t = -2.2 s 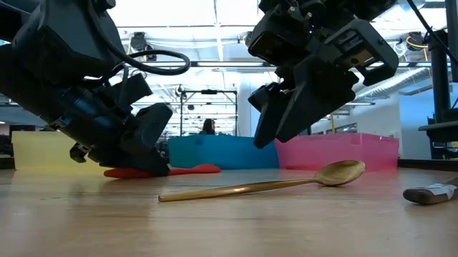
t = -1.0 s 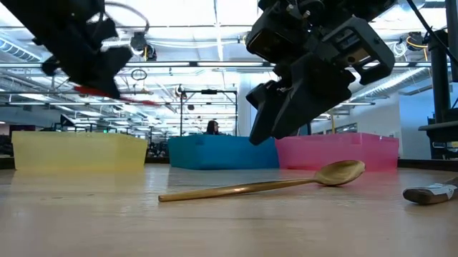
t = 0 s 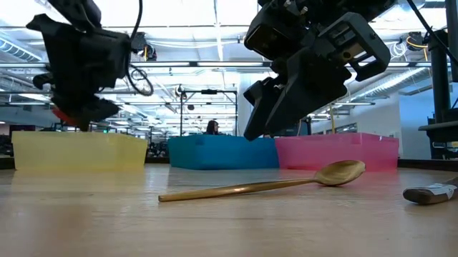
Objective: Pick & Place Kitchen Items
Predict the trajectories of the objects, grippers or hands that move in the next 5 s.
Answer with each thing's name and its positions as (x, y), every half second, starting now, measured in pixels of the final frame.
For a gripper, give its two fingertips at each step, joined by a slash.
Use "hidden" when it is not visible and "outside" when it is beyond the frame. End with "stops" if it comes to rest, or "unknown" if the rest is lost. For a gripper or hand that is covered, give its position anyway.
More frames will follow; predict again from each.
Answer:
gold metal spoon: (266, 184) (266, 184) (266, 184) (266, 184) (266, 184) (266, 184) (263, 183) (241, 162) (218, 137) (218, 134) (215, 131)
robot's left gripper: (77, 127)/(80, 129) (71, 126)/(79, 132) (88, 126)/(97, 131) (132, 96)/(137, 97) (142, 85)/(148, 85) (142, 84)/(148, 83) (155, 75)/(160, 73) (167, 79)/(170, 74) (167, 108)/(166, 103) (188, 138)/(186, 138) (207, 124)/(206, 124)
robot's right gripper: (264, 122)/(248, 131) (264, 122)/(248, 131) (264, 122)/(248, 131) (265, 121)/(247, 130) (292, 130)/(268, 137) (292, 174)/(269, 175) (278, 183)/(274, 183) (252, 165)/(251, 165) (221, 132)/(221, 132) (221, 133)/(221, 132) (219, 129)/(219, 129)

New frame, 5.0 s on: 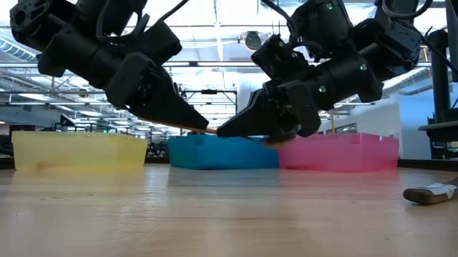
gold metal spoon: (215, 131) (213, 127) (212, 126) (212, 126) (212, 126) (213, 126) (213, 126) (213, 126) (210, 116) (208, 109) (208, 109)
robot's left gripper: (207, 124)/(206, 124) (207, 124)/(207, 124) (208, 124)/(207, 124) (208, 124)/(207, 124) (208, 124)/(207, 124) (208, 126)/(208, 127) (208, 127)/(207, 128) (208, 126)/(207, 127) (209, 123)/(207, 124) (210, 90)/(210, 87) (189, 122)/(188, 121)
robot's right gripper: (219, 129)/(219, 129) (216, 121)/(216, 121) (214, 120)/(214, 120) (214, 119)/(214, 119) (213, 118)/(213, 118) (214, 118)/(214, 118) (214, 118)/(214, 118) (212, 115)/(212, 115) (212, 114)/(212, 114) (210, 108)/(210, 108) (210, 106)/(210, 106)

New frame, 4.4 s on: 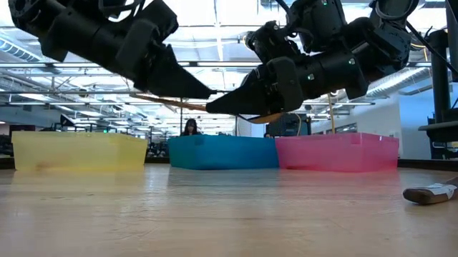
gold metal spoon: (208, 109) (208, 109) (208, 110) (208, 111) (209, 113) (205, 119) (163, 94) (107, 99) (72, 120) hidden hidden
robot's left gripper: (209, 95)/(210, 93) (197, 108)/(197, 106) (193, 118)/(192, 117) (196, 112)/(195, 111) (196, 112)/(196, 111) (190, 118)/(190, 118) (153, 93)/(153, 92) (100, 97)/(102, 97) (75, 126)/(77, 126) (66, 130)/(69, 131) (92, 133)/(98, 134)
robot's right gripper: (209, 106)/(209, 106) (211, 110)/(211, 110) (210, 107)/(210, 107) (210, 108)/(210, 108) (211, 110)/(211, 110) (209, 91)/(210, 92) (215, 67)/(214, 70) (216, 63)/(214, 67) stops

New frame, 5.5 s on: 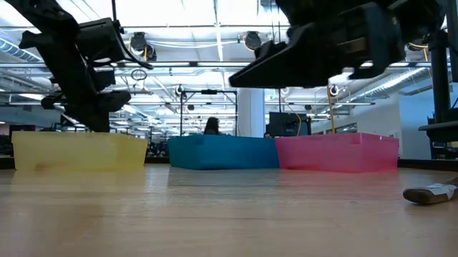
wooden spoon with taped handle: (438, 193) (438, 193) (437, 192) (428, 186) (410, 178) (406, 178) (402, 175) (319, 114) (255, 114) (240, 118) (238, 119)
robot's left gripper: (103, 132)/(109, 133) (104, 132)/(110, 133) (104, 132)/(110, 132) (104, 132)/(110, 133) (103, 133)/(110, 133) (103, 133)/(110, 133) (113, 131)/(119, 130) (179, 78)/(182, 73) (210, 70)/(211, 65) (210, 100)/(210, 98) (212, 110)/(211, 108)
robot's right gripper: (237, 78)/(229, 81) (347, 111)/(321, 119) outside/(409, 168) (439, 190)/(410, 186) (385, 146)/(364, 145) (414, 183)/(382, 179) (403, 187)/(396, 186) (301, 104)/(298, 104) (236, 99)/(234, 98) (223, 118)/(222, 117) (221, 117)/(220, 116)

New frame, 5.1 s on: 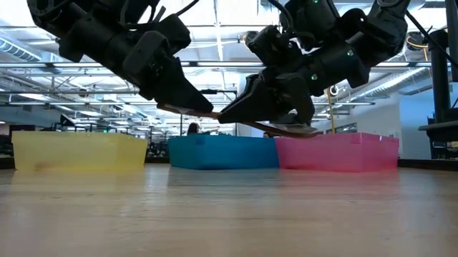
wooden spoon with taped handle: (238, 119) (237, 117) (235, 115) (234, 114) (233, 117) (223, 119) (182, 96) (117, 84) (69, 123) (73, 134) (72, 137)
robot's left gripper: (212, 110)/(211, 108) (211, 116)/(211, 115) (213, 112)/(213, 112) (213, 113)/(213, 113) (211, 115)/(211, 115) (208, 119)/(208, 118) (173, 89)/(175, 89) (112, 82)/(115, 82) (82, 132)/(88, 131) (89, 137)/(96, 137) (80, 138)/(83, 139)
robot's right gripper: (220, 117)/(220, 116) (218, 113)/(218, 113) (216, 109)/(216, 108) (216, 109)/(216, 108) (217, 111)/(216, 109) (215, 106)/(215, 102) (217, 83)/(212, 78) (216, 78)/(212, 76) stops

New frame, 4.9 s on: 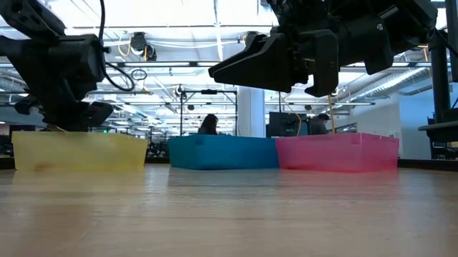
robot's left gripper: (83, 138)/(87, 139) (107, 124)/(107, 124) (94, 138)/(95, 138) (85, 142)/(86, 142) (133, 92)/(134, 92) (119, 35)/(119, 34) (105, 30)/(104, 29) (101, 55)/(99, 54) (101, 57)/(100, 56) stops
robot's right gripper: (215, 75)/(212, 73) (215, 80)/(212, 78) (215, 82)/(213, 81) (214, 80)/(212, 78) (249, 47)/(248, 50) (322, 48)/(317, 57) (349, 57)/(342, 64) (357, 67)/(349, 72) (363, 66)/(355, 71) (364, 72)/(356, 78) (379, 66)/(365, 73)

